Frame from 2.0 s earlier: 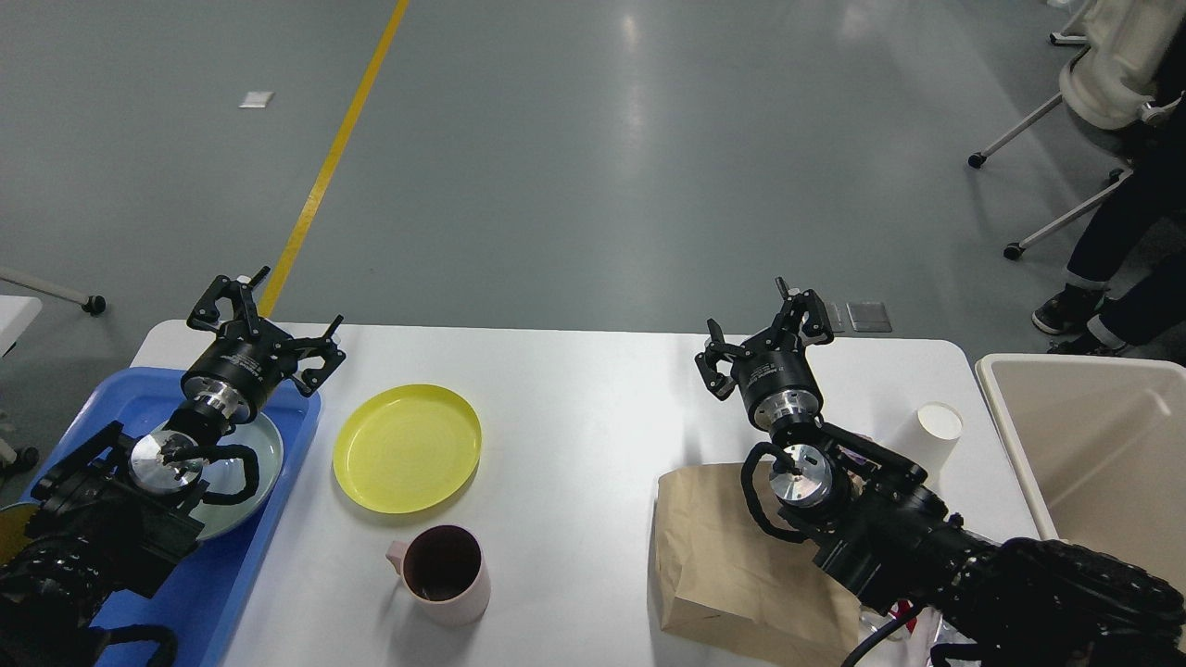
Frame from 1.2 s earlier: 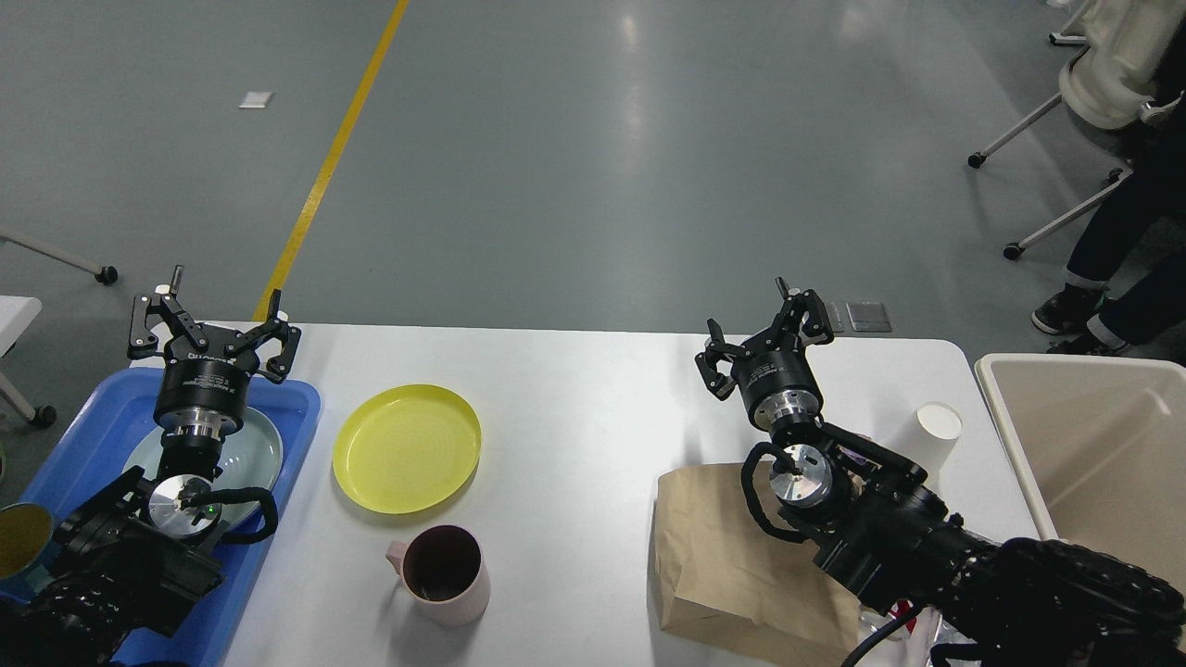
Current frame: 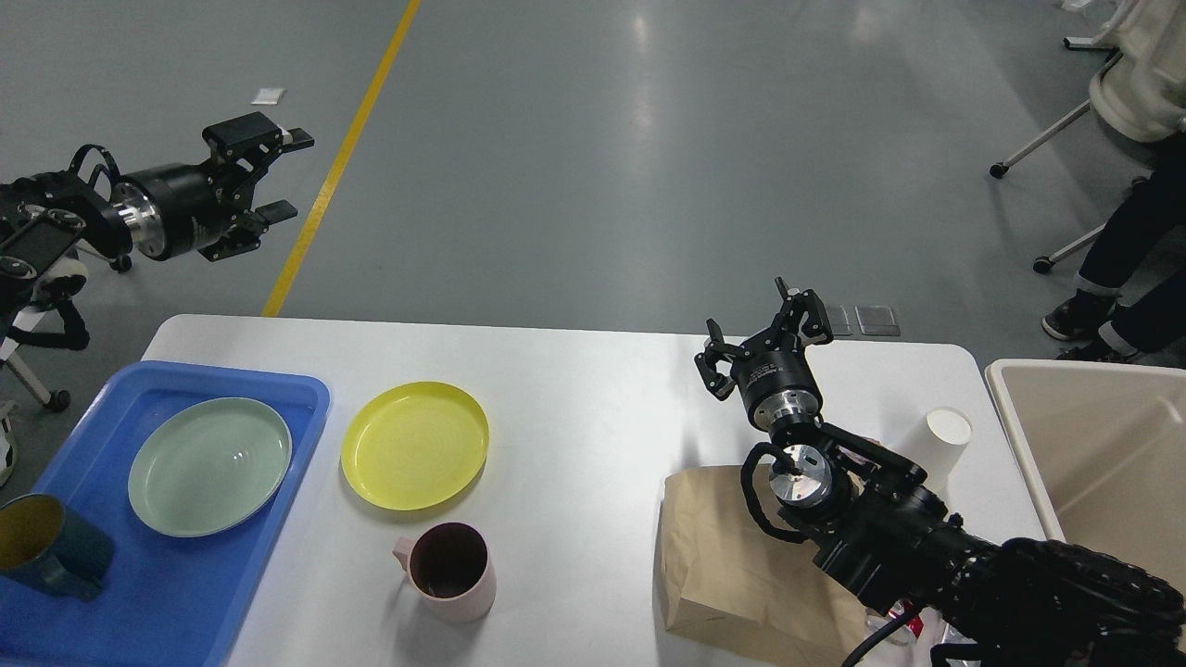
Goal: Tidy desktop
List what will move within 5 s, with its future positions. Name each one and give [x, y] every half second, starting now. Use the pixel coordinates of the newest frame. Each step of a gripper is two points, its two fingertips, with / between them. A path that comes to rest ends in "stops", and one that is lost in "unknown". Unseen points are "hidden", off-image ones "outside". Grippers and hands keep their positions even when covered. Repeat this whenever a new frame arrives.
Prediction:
robot's left gripper: [301, 140]/[286, 206] [530, 296]/[470, 322] [478, 463]/[404, 475] [475, 473]/[402, 485] [463, 462]/[390, 477] [445, 530]/[366, 550] [405, 522]/[327, 540] [379, 509]/[300, 532] [446, 568]/[369, 584] [443, 565]/[371, 590] [447, 561]/[390, 589]

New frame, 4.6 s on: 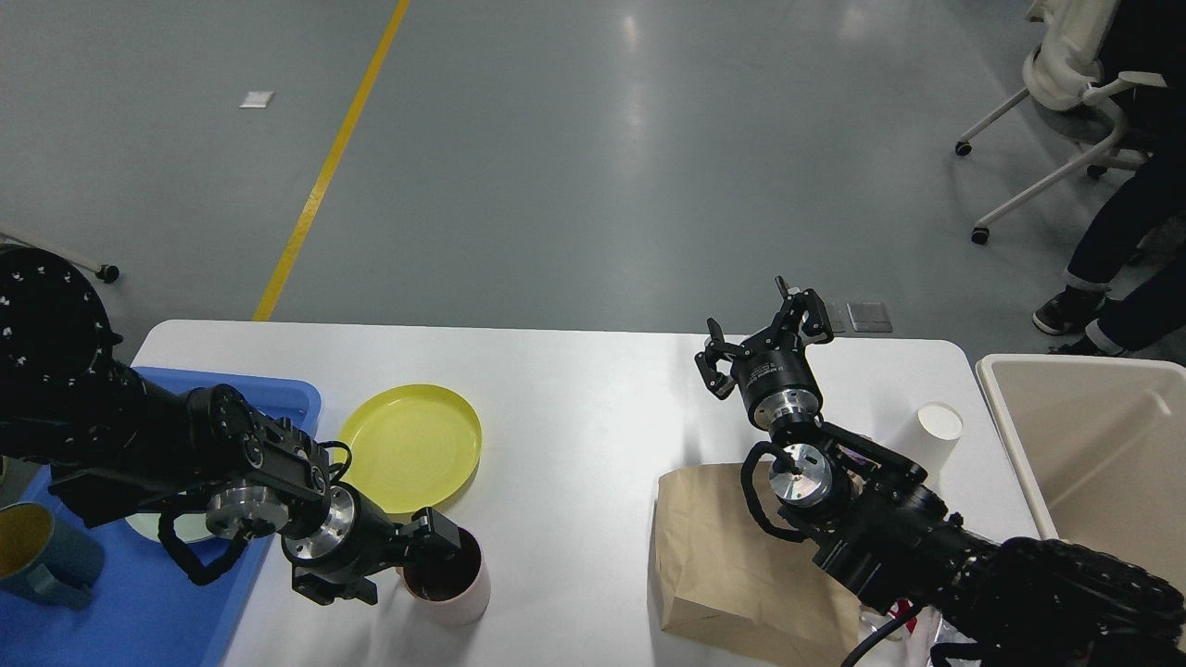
pink mug: [443, 572] [448, 573] [452, 575] [446, 590] [299, 557] [140, 533] [133, 574] [131, 591] [128, 607] stops
robot's left gripper: [448, 563]/[377, 591] [443, 567]/[396, 590] [433, 594]/[433, 594] [423, 616]/[423, 616] [270, 582]/[270, 582] [99, 550]/[99, 550] [102, 590]/[102, 590] [99, 607]/[99, 607] [132, 605]/[30, 621] [98, 574]/outside [173, 456]/[89, 512]

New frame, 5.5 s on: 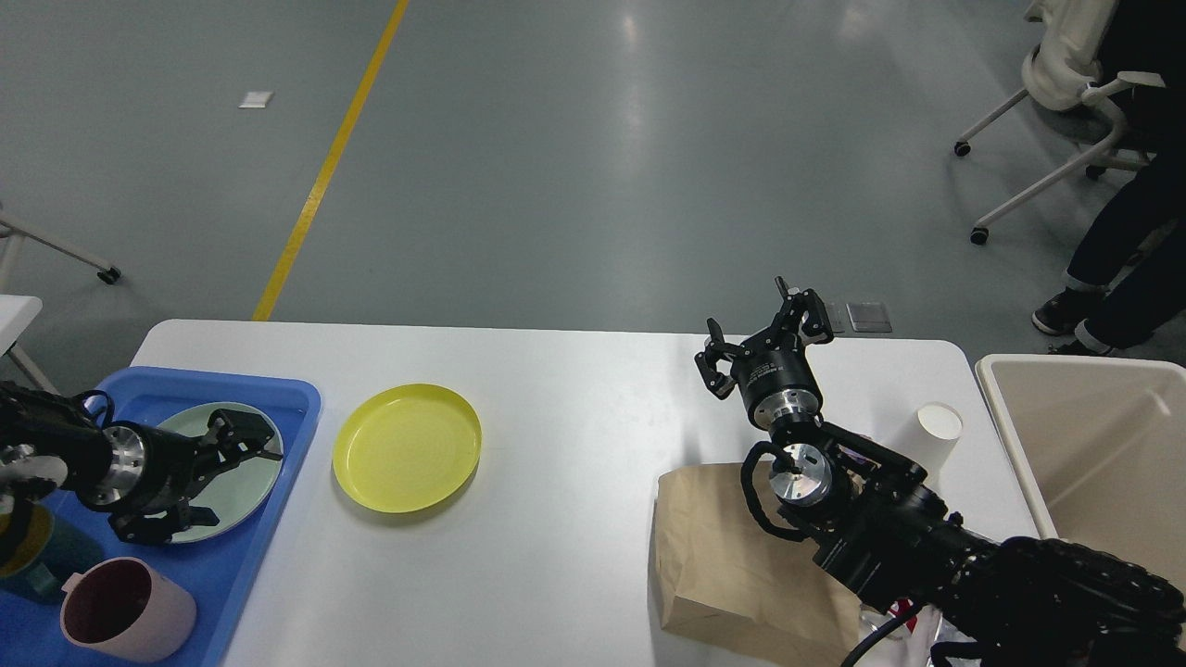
yellow plate: [408, 448] [408, 448] [408, 448] [408, 448] [413, 451] [390, 468] [303, 493] [187, 455] [175, 444] [184, 445] [200, 471]
robot's left gripper: [271, 452]/[210, 511] [315, 448]/[270, 511] [361, 456]/[332, 505] [364, 484]/[353, 502] [368, 508]/[368, 508] [360, 507]/[360, 507] [212, 523]/[212, 523] [86, 482]/[86, 482] [86, 479]/[86, 479] [134, 490]/[110, 511] [133, 463]/[62, 521]

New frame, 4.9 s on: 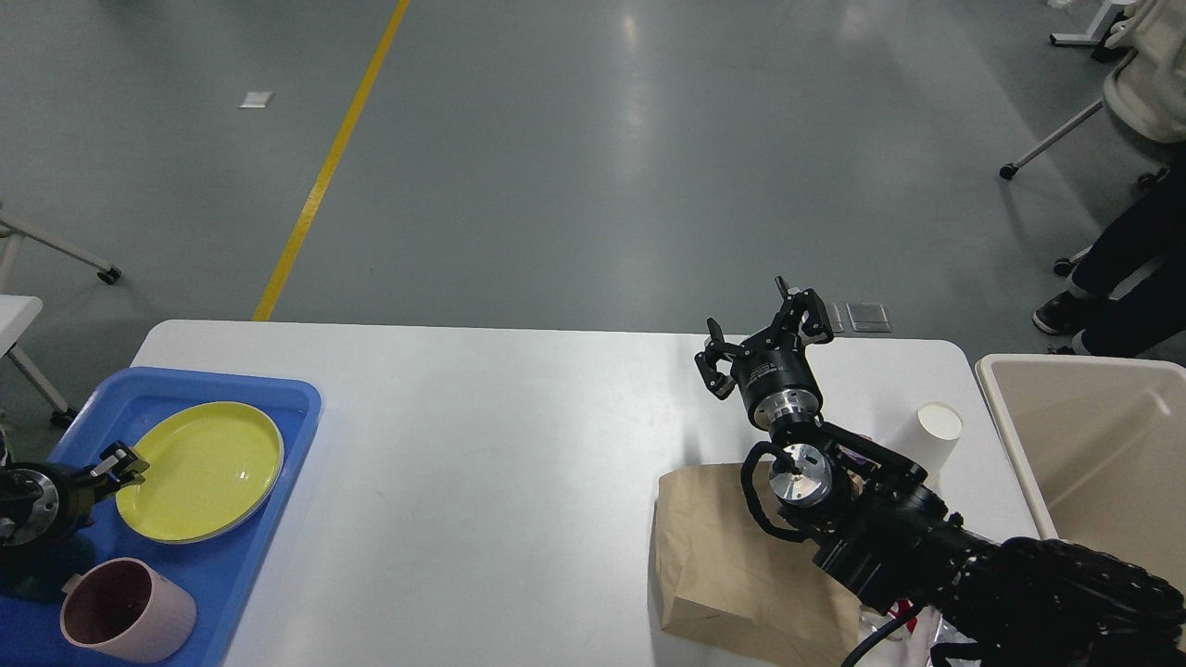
robot's left gripper: [135, 467]/[64, 525] [91, 382]/[25, 443] [64, 237]/[62, 319] [89, 132]/[141, 212] [102, 100]/[179, 168] [149, 100]/[230, 159] [212, 199]/[279, 248] [268, 248]/[329, 294] [208, 236]/[285, 267] [208, 236]/[284, 269] [270, 237]/[340, 280]

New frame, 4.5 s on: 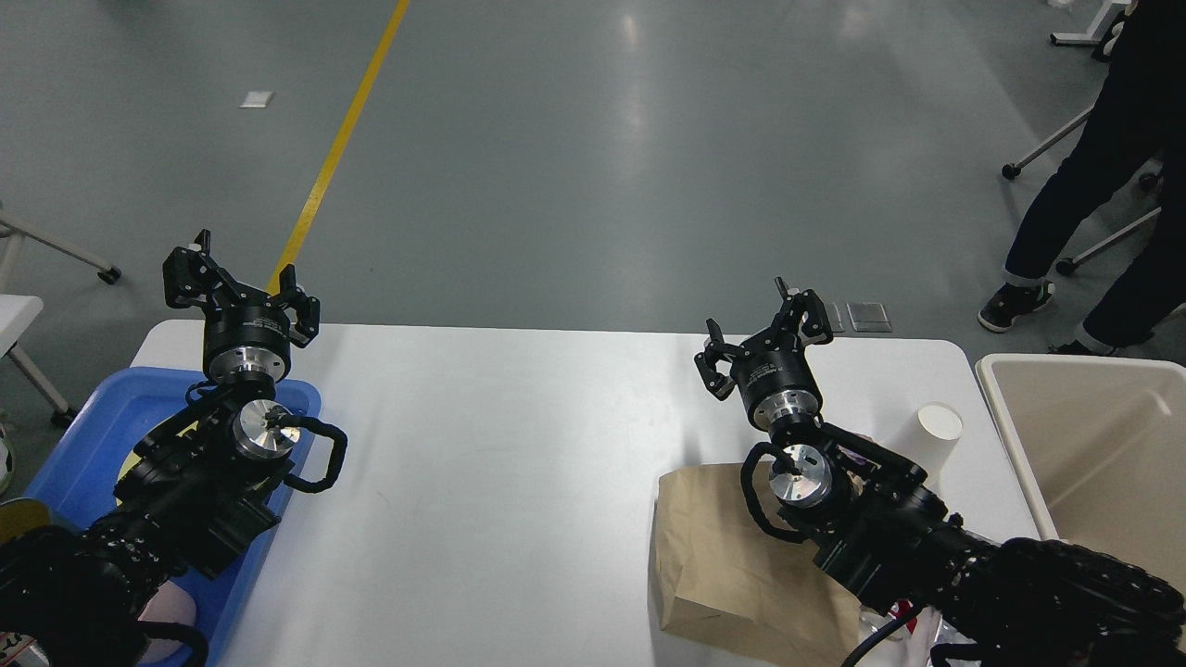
robot's left gripper: [208, 236]/[283, 269] [270, 238]/[341, 280] [255, 240]/[327, 282] stops
robot's right gripper: [772, 276]/[710, 314] [772, 276]/[710, 314] [772, 276]/[710, 314] [772, 276]/[710, 314] [772, 274]/[710, 313] [833, 15]/[788, 89] [807, 6]/[851, 65] [692, 240]/[772, 281] [738, 440]/[844, 462] [718, 410]/[819, 441] [713, 399]/[809, 427]

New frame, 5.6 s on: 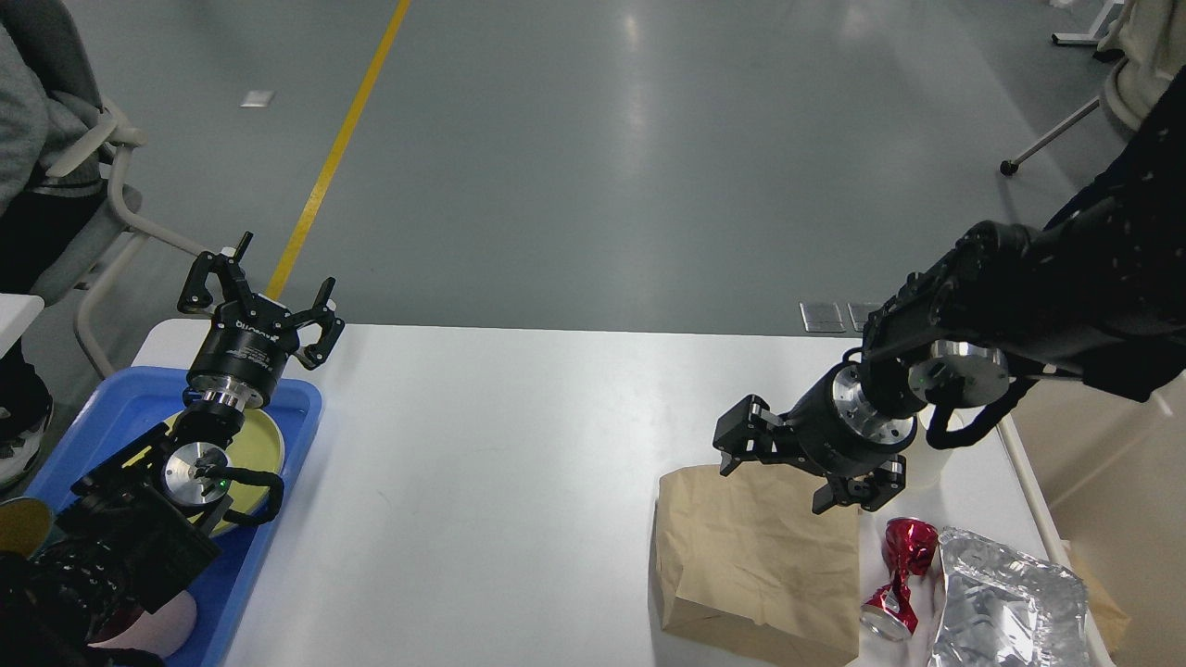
brown paper bag: [758, 560] [758, 560] [747, 568] [733, 578] [773, 484] [839, 322] [985, 291] [1051, 404] [1117, 517] [1138, 552] [1138, 552]
robot's right gripper: [724, 470]/[808, 502] [779, 523]/[856, 561] [787, 580]/[807, 594] [765, 600]/[765, 600] [756, 489]/[756, 489] [778, 334]/[778, 334] [1078, 273]/[1078, 273] outside outside [1179, 303]/outside [846, 307]/[920, 344]

